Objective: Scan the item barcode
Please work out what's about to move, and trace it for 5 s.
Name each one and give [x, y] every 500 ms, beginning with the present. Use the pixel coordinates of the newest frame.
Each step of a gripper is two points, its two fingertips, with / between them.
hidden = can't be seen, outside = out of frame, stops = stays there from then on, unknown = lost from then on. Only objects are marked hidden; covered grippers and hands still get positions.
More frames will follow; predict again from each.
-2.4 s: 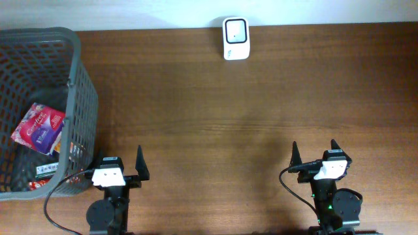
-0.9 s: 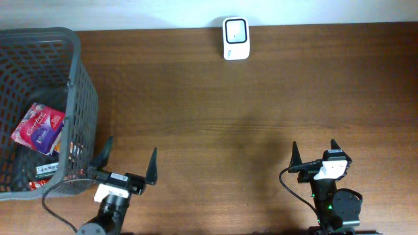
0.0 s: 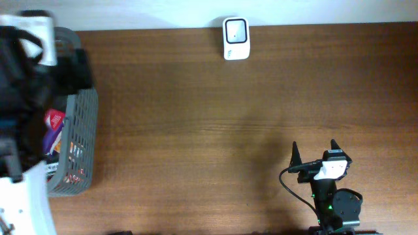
pink and purple Carefree pack: [39, 128] [40, 128] [41, 129] [37, 124] [50, 95] [165, 65] [227, 121] [239, 133] stops
small orange tissue pack: [64, 146] [64, 146] [65, 147] [68, 149] [69, 150] hidden [69, 150] [69, 150] [69, 150] [69, 150] [82, 114]
robot's left gripper: [25, 57]/[80, 53] outside/[26, 74] [37, 129]/[62, 110] [54, 127]/[54, 127] [9, 77]/[9, 77] [196, 65]/[196, 65] [247, 112]/[257, 115] [23, 46]/[71, 27] [7, 134]/[30, 98] [49, 154]/[56, 139] [68, 158]/[77, 143]

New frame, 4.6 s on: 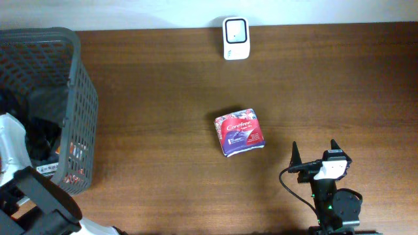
small orange tissue pack: [69, 150] [85, 105] [101, 59] [135, 67] [174, 88] [213, 110] stops
green and white gum pack: [50, 169] hidden hidden hidden hidden [50, 169] hidden hidden [91, 123] [175, 78] [186, 120]
robot's left gripper: [51, 155]/[58, 141] [67, 157]/[72, 149] [36, 54]/[38, 51] [215, 99]/[220, 99] [136, 51]/[162, 45] [6, 130]/[32, 97] [46, 176]/[59, 146] [57, 172]/[61, 161] [23, 107]/[25, 97] [192, 112]/[201, 109] [169, 81]/[191, 75]

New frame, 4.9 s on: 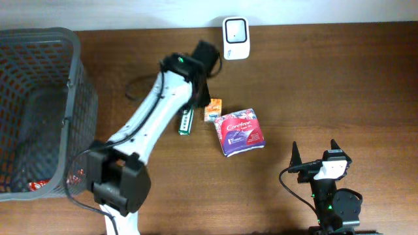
red Nescafe stick sachet: [54, 181] hidden [54, 181] [54, 181] [54, 181] [54, 181] [56, 179] [69, 175] [125, 156] [181, 138] [204, 131]
robot's left gripper: [180, 108]/[196, 104] [45, 57]/[81, 33] [8, 145]/[29, 114] [53, 175]/[66, 148] [55, 184]/[59, 170] [50, 194]/[57, 175] [60, 184]/[63, 172] [55, 158]/[55, 158] [53, 69]/[53, 69] [198, 120]/[198, 120] [193, 104]/[204, 102]

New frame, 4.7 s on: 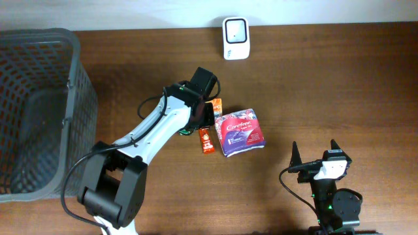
pink and purple Carefree pack: [239, 133] [239, 133] [239, 133] [239, 133] [239, 133] [246, 130] [280, 117] [297, 124] [295, 126] [285, 133] [248, 135]
robot's left gripper: [197, 125]/[204, 124] [145, 97]/[178, 89] [128, 86]/[164, 75] [163, 93]/[198, 91] [164, 92]/[198, 90] [166, 87]/[200, 85] [165, 90]/[198, 89] [180, 94]/[213, 92] [184, 91]/[217, 91] [212, 109]/[241, 113] [211, 113]/[239, 118]
robot's right gripper: [296, 143]/[330, 141] [296, 143]/[330, 141] [296, 143]/[330, 141] [280, 150]/[306, 134] [253, 107]/[271, 111] [248, 128]/[253, 129] [308, 122]/[308, 122] [322, 96]/[347, 115] [289, 107]/[290, 108] [314, 119]/[317, 121] [271, 130]/[274, 131]

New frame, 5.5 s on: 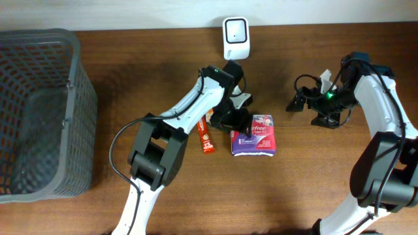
pink and purple Carefree pack: [253, 135] [220, 121] [150, 77] [189, 101] [189, 101] [187, 101] [222, 94] [242, 108] [236, 118] stops
small orange tissue pack: [214, 110] [214, 110] [214, 110] hidden [218, 110] [218, 110] [229, 113] [212, 117] [200, 123] stops
green and white gum pack: hidden hidden [186, 120] hidden [189, 121] [189, 121] [201, 127] [194, 128] [182, 131] stops
red Nescafe stick sachet: [204, 131] [204, 131] [204, 131] [206, 133] [206, 133] [206, 133] [208, 138] [198, 150] [192, 159] stops
robot's left gripper: [231, 133]/[249, 137] [208, 107]/[208, 107] [150, 82]/[150, 82] [197, 119]/[208, 124] [133, 73]/[155, 69] [128, 73]/[150, 69] [127, 73]/[150, 69] [126, 74]/[151, 68] [126, 74]/[154, 68] [126, 75]/[155, 68] [153, 82]/[182, 78]
robot's right gripper: [288, 110]/[310, 122] [290, 112]/[314, 124] [293, 114]/[318, 125] [293, 114]/[319, 125] [232, 95]/[253, 102] [185, 106]/[200, 115] [255, 91]/[257, 92] [241, 123]/[245, 124] [252, 109]/[255, 110] [250, 102]/[274, 108] [253, 100]/[278, 103]

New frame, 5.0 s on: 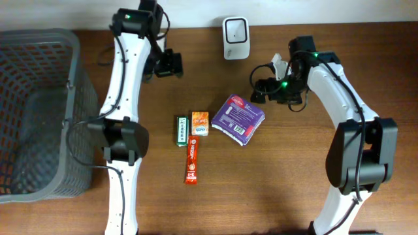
pink and purple Carefree pack: [238, 119] [238, 119] [231, 110] [165, 60] [179, 68] [194, 77] [205, 74] [213, 55] [226, 37] [246, 21] [384, 76]
robot's left gripper: [153, 82]/[182, 78] [216, 105]/[234, 108] [220, 103]/[220, 103] [162, 60]/[162, 60] [200, 92]/[204, 93] [143, 70]/[174, 65] [136, 82]/[166, 74] stops
robot's right gripper: [253, 100]/[278, 103] [294, 111]/[318, 120] [284, 120]/[304, 129] [263, 120]/[283, 129] [269, 123]/[288, 134] [243, 92]/[267, 98] [205, 83]/[226, 88] [219, 83]/[220, 83] [256, 32]/[256, 32] [254, 34]/[255, 35] [397, 87]/[397, 87]

